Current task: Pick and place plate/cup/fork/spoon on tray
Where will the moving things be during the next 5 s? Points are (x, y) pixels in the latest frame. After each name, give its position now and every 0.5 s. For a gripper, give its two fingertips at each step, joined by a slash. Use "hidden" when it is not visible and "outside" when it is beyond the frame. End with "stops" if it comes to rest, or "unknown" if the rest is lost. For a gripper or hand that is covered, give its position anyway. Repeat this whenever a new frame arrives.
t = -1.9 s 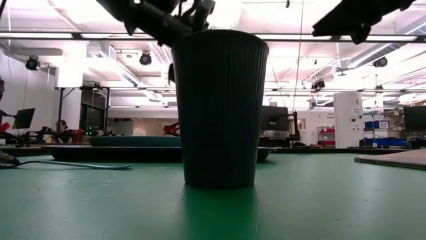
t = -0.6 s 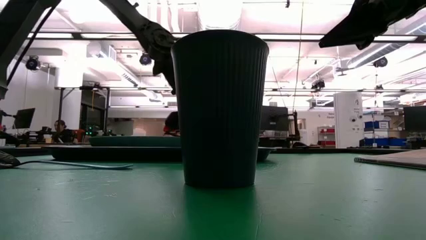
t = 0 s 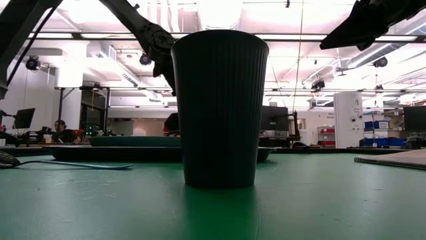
robot's left gripper: (221, 137)/(224, 135) (219, 138)/(227, 133) (241, 104)/(246, 100) (237, 123)/(238, 122) (249, 119)/(251, 119) (240, 137)/(243, 137) (225, 147)/(230, 149) (224, 151)/(226, 151) (229, 148)/(229, 148) (224, 145)/(230, 146) (225, 150)/(233, 150)

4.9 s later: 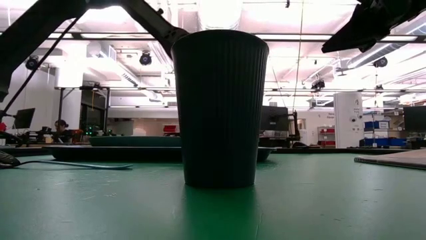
robot's left gripper: (225, 149)/(234, 150) (227, 152)/(229, 152) (219, 147)/(222, 147) (212, 151)/(214, 150) (217, 151)/(223, 150) (218, 142)/(227, 140) (234, 75)/(239, 71) (227, 22)/(227, 19) (207, 28)/(207, 27) (197, 30)/(197, 29) (190, 24)/(190, 22)
robot's right gripper: (325, 44)/(325, 46) (325, 44)/(325, 46) (326, 45)/(326, 46) (327, 44)/(327, 46) (328, 45)/(327, 47) (328, 45)/(327, 47) (320, 61)/(320, 61) (276, 75)/(276, 75) (236, 102)/(236, 102) (234, 139)/(234, 139) (231, 143)/(231, 143)

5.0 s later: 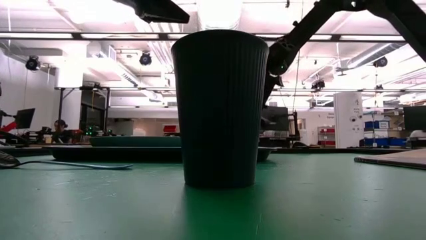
robot's right gripper: (231, 143)/(231, 143) (228, 148)/(228, 148) (223, 143)/(223, 143) (225, 143)/(225, 143) (224, 140)/(224, 140) (221, 143)/(221, 143) (222, 137)/(222, 137) (218, 148)/(218, 148) (217, 146)/(217, 146) (214, 144)/(215, 144) (227, 119)/(227, 119)

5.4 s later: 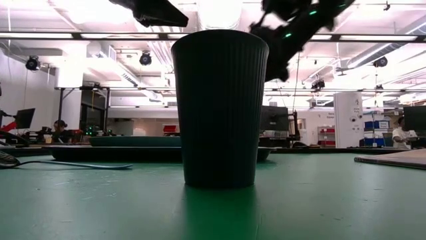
metal spoon with teal handle: (59, 163) (59, 163) (59, 163) (59, 163) (59, 163) (62, 158) (67, 141) hidden hidden hidden (241, 41)
robot's left gripper: (189, 28)/(189, 25) (185, 53)/(186, 47) (109, 127)/(110, 122) (70, 162)/(62, 163) (70, 166)/(58, 168) (61, 177)/(60, 178) (75, 137)/(74, 137) (165, 47)/(165, 47) (219, 40)/(219, 40) (235, 47)/(235, 47) (240, 41)/(240, 41)
robot's right gripper: (243, 84)/(243, 84) (285, 76)/(285, 76) (288, 61)/(288, 61) (286, 57)/(286, 57) (287, 58)/(287, 58) (288, 61)/(288, 61) (287, 58)/(287, 58) (284, 8)/(284, 8) (278, 8)/(276, 22) (256, 31)/(257, 50) (243, 29)/(244, 49)

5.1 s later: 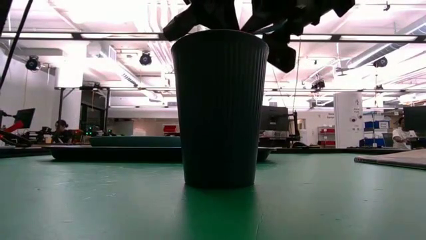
metal spoon with teal handle: (241, 41) (243, 45) (244, 48) (243, 51) (243, 52) (242, 52) (239, 53) (240, 54) (243, 56) (247, 58) (259, 63)
robot's left gripper: (239, 42)/(239, 42) (239, 41)/(239, 41) (243, 35)/(237, 43) (240, 32)/(234, 41) (235, 42)/(235, 42) (234, 50)/(234, 50) (232, 58)/(232, 58) (238, 53)/(237, 53) (237, 53)/(237, 53) (240, 49)/(235, 57) (235, 34)/(231, 44)
robot's right gripper: (242, 31)/(243, 49) (243, 41)/(243, 41) (244, 44)/(244, 44) (236, 49)/(236, 49) (237, 49)/(237, 49) (238, 46)/(238, 49) (237, 44)/(237, 53) (237, 49)/(236, 54) (236, 52)/(236, 52) (236, 52)/(236, 52) (239, 68)/(239, 68)

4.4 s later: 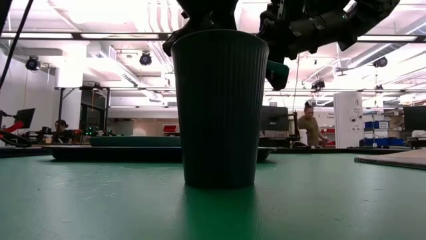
metal spoon with teal handle: (245, 57) (257, 62) (269, 68) (282, 49) (278, 37) (272, 36) (278, 37) (283, 39) (276, 44) (267, 49) (259, 53)
robot's left gripper: (240, 50)/(236, 56) (237, 37)/(231, 47) (233, 34)/(233, 41) (262, 17)/(268, 18) (262, 16)/(270, 11) (260, 21)/(267, 16) (257, 27)/(264, 21) (249, 17)/(255, 11) (251, 18)/(256, 14) (253, 20)/(253, 20) (245, 34)/(245, 34)
robot's right gripper: (236, 51)/(236, 51) (237, 65)/(237, 65) (266, 75)/(266, 75) (279, 50)/(279, 50) (277, 40)/(277, 40) (270, 40)/(270, 40) (277, 45)/(278, 45) (282, 51)/(282, 51) (272, 45)/(273, 45) (270, 46)/(272, 45) (262, 34)/(271, 33)

